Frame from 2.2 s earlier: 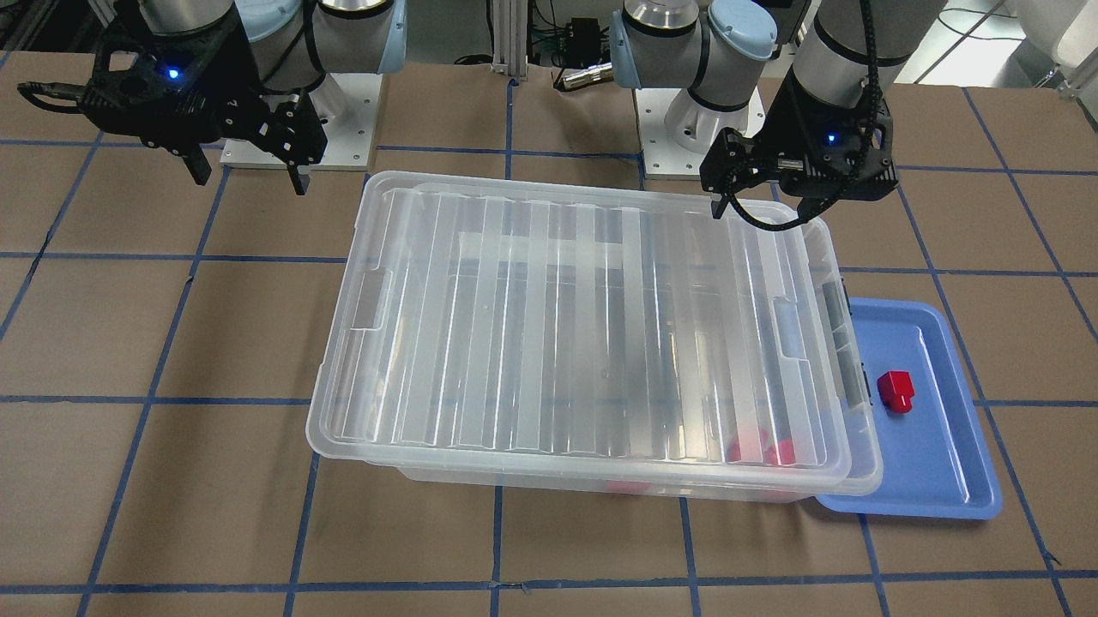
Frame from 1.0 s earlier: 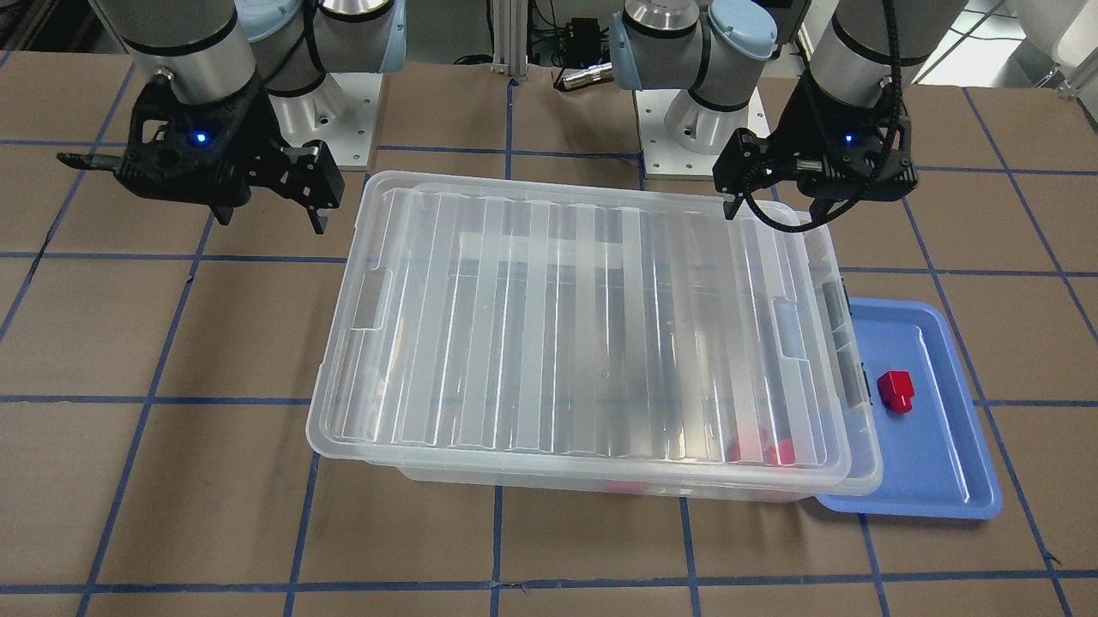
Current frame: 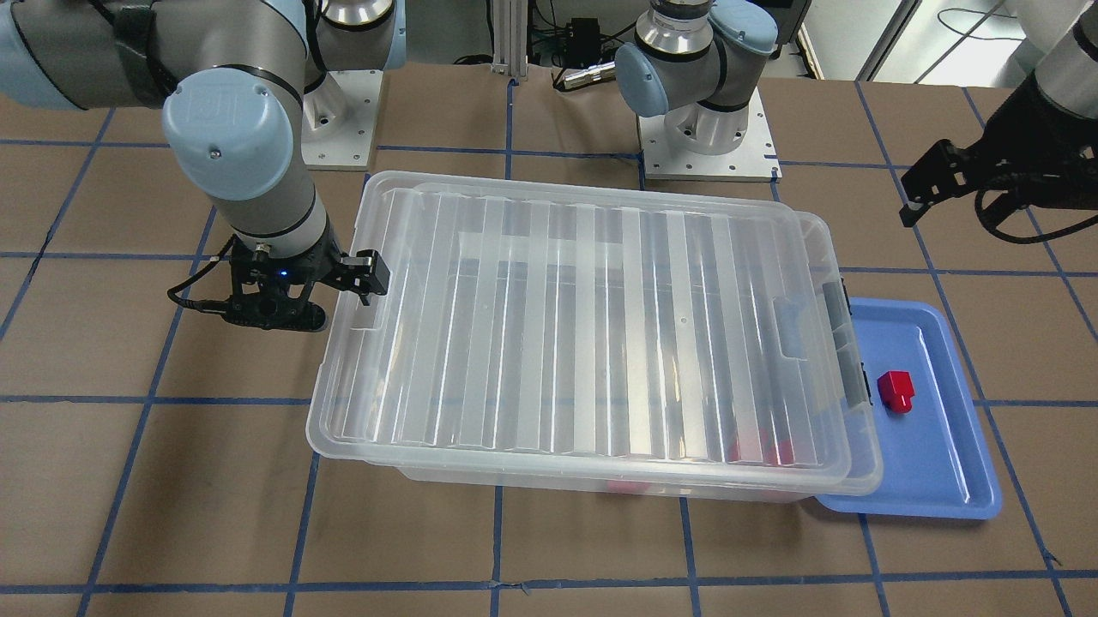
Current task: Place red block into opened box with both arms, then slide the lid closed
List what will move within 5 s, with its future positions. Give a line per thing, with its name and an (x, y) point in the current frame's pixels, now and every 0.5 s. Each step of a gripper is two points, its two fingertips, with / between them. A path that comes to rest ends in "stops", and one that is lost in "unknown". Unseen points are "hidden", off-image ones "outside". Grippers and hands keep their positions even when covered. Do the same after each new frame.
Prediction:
clear plastic lid: (580, 322) (559, 321) (538, 319) (499, 317) (461, 315) (433, 313) (422, 312) stops
red block: (896, 391) (896, 391) (896, 391) (896, 391) (896, 391) (896, 391) (897, 387) (909, 365) (920, 342) (921, 324) (830, 340)
robot's left gripper: (977, 227)/(902, 223) (1024, 270)/(952, 261) (1000, 324)/(934, 314) (982, 358)/(919, 350) (949, 375)/(890, 368) (925, 384)/(871, 376) (907, 393)/(879, 389) (951, 393)/(928, 390) (1007, 342)/(980, 338) (922, 315)/(893, 311) (817, 333)/(791, 330)
robot's right gripper: (363, 296)/(289, 290) (351, 303)/(277, 295) (317, 309)/(241, 300) (269, 311)/(191, 300) (225, 310)/(145, 298) (198, 309)/(116, 296) (187, 308)/(105, 295) (189, 311)/(107, 298) (215, 261)/(129, 249) (291, 209)/(199, 197) (302, 204)/(209, 197)

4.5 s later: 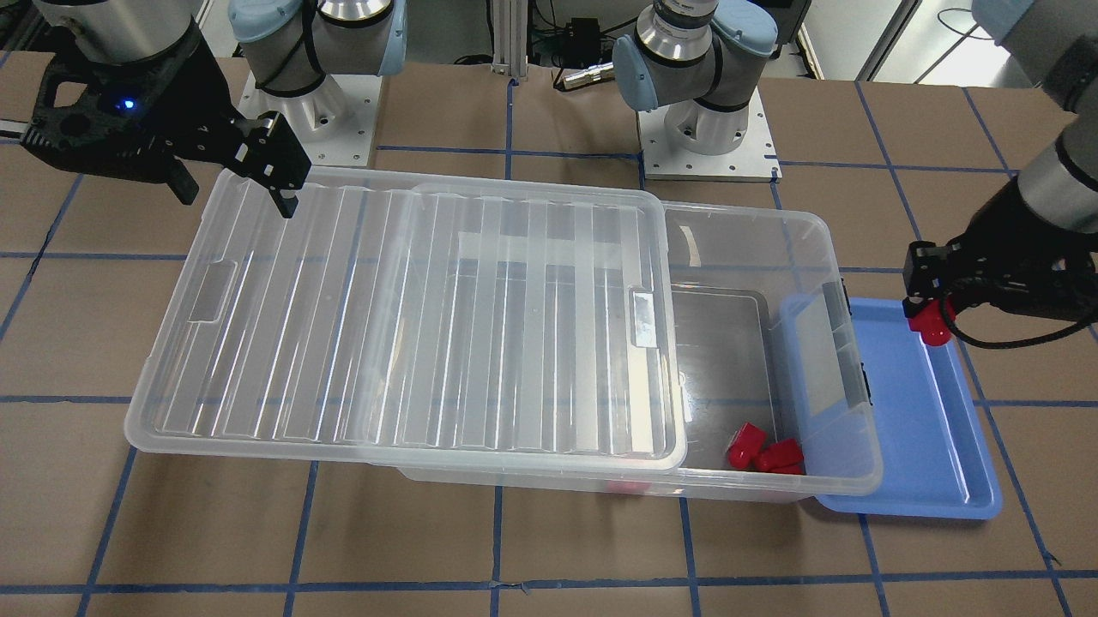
red block: (930, 322) (838, 339) (771, 351) (753, 356) (743, 360) (739, 360) stops
robot's left gripper: (935, 316)/(906, 312) (823, 330)/(796, 327) (771, 343)/(747, 341) (753, 351)/(731, 349) (746, 355)/(724, 353) (744, 355)/(721, 353) (768, 353)/(714, 348) (806, 336)/(741, 330) (863, 277)/(784, 268) (826, 217)/(741, 209) (805, 202)/(721, 195)
robot's right gripper: (287, 211)/(196, 198) (302, 204)/(210, 197) (300, 205)/(208, 197) (301, 205)/(208, 198) (302, 205)/(210, 198) (302, 205)/(210, 198) (302, 205)/(210, 198) (302, 205)/(210, 198) (250, 214)/(156, 207) (143, 217)/(46, 218) (132, 251)/(51, 248)

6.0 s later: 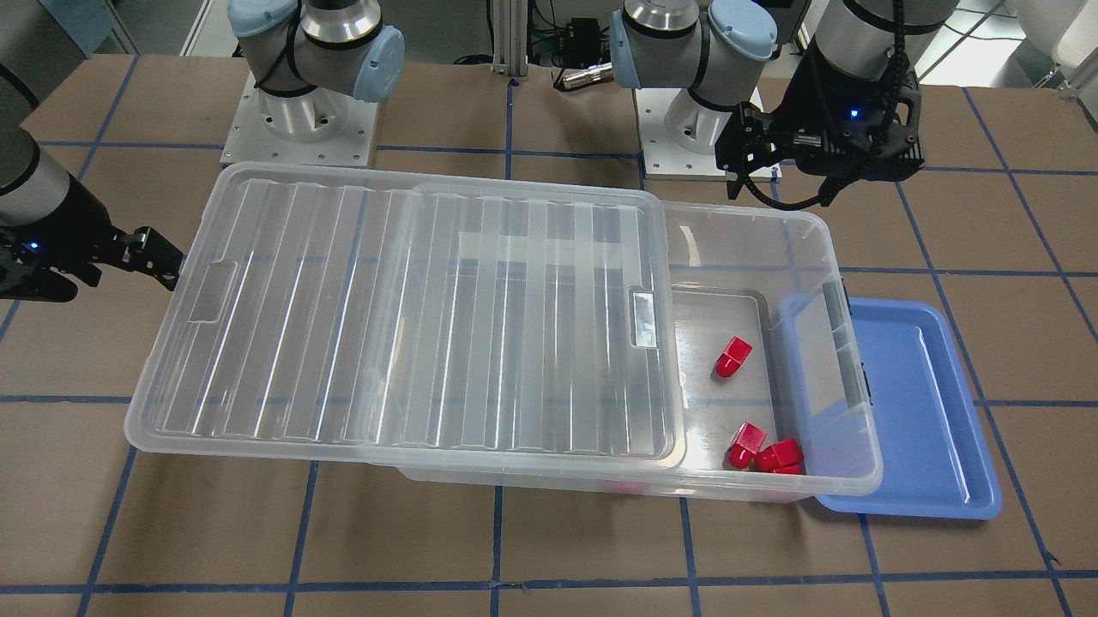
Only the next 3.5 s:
clear plastic lid: (422, 312) (463, 317) (504, 323) (535, 326) (562, 328) (573, 329) stops
robot's right gripper: (172, 283)/(99, 279) (197, 293)/(128, 288) (249, 316)/(181, 307) (294, 327)/(226, 317) (309, 327)/(242, 316) (315, 327)/(246, 317) (298, 319)/(224, 308) (264, 234)/(179, 221)

